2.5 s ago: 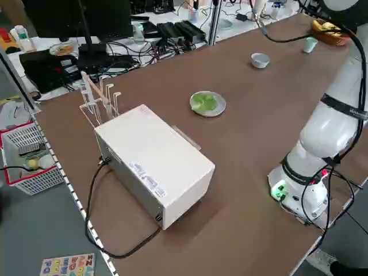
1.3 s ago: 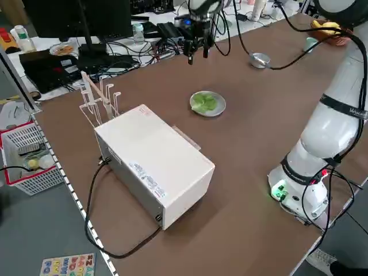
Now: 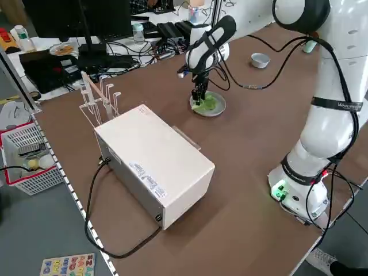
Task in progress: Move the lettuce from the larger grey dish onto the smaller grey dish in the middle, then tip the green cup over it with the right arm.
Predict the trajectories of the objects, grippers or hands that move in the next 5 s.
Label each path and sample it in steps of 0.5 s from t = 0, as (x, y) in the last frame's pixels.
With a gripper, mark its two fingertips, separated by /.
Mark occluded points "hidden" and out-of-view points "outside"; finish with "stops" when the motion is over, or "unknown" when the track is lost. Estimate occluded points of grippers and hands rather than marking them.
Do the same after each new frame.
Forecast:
green lettuce leaf: (204, 103) (208, 90) (212, 76) (221, 64) (245, 54) (260, 50) (262, 52) (263, 55) stops
robot's left gripper: (202, 100)/(198, 105) (201, 103)/(198, 107) (203, 95)/(202, 96) (220, 61)/(220, 62) (246, 50)/(246, 51) (257, 50)/(257, 51) (258, 51)/(258, 52) (261, 57)/(261, 58) (258, 55)/(258, 56) (258, 54)/(258, 57) (259, 46)/(259, 56)
robot's right gripper: (314, 33)/(324, 36) (311, 36)/(320, 41) (308, 41)/(318, 46) (308, 41)/(318, 46) (308, 41)/(317, 46) (306, 41)/(315, 46) (305, 41)/(314, 47) (304, 42)/(313, 48) (302, 45)/(311, 50) (300, 44)/(307, 48) (293, 37)/(300, 40)

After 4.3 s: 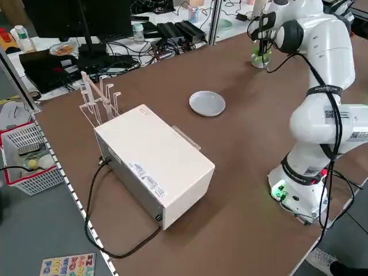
green cup: hidden hidden hidden hidden hidden (281, 34) (279, 37) (278, 40) (277, 42) (277, 44) (275, 46)
robot's left gripper: (258, 55)/(258, 56) (259, 50)/(259, 58) (254, 32)/(255, 44) (236, 19)/(234, 27) (217, 10)/(209, 18) (202, 10)/(190, 17) outside/(180, 3) outside/(201, 1) outside/(203, 2) outside/(206, 2) (228, 2)/(213, 7)
robot's right gripper: (302, 45)/(309, 49) (296, 40)/(303, 43) (289, 34)/(296, 37) (287, 34)/(293, 36) (285, 33)/(290, 36) (279, 35)/(283, 38) (276, 39)/(280, 40) (275, 43)/(279, 45) (276, 45)/(279, 45) (276, 46)/(278, 45) (275, 49)/(276, 48)

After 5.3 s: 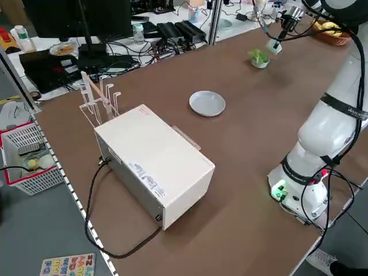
robot's left gripper: (225, 5)/(210, 10) (226, 4)/(211, 8) outside outside outside outside outside outside outside outside outside/(209, 5)

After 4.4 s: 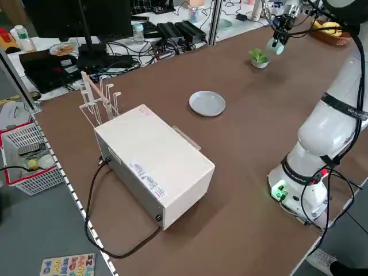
green cup: (275, 47) (275, 45) (275, 44) (277, 43) (284, 41) (296, 40) (306, 39) (309, 42) (311, 44) stops
robot's right gripper: (278, 51)/(274, 47) (279, 48)/(274, 44) (278, 49)/(275, 45) (276, 46)/(278, 44) (279, 42)/(285, 43) (290, 43)/(298, 45) (301, 39)/(309, 43) (306, 45)/(314, 49) (308, 46)/(315, 51) (307, 45)/(317, 51) (308, 44)/(318, 50)

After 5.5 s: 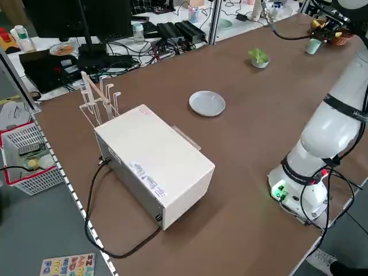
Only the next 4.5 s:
robot's right gripper: (311, 39)/(320, 44) (311, 30)/(321, 34) (306, 22)/(314, 26) (303, 12)/(306, 13) (305, 3)/(304, 2) outside outside outside outside outside

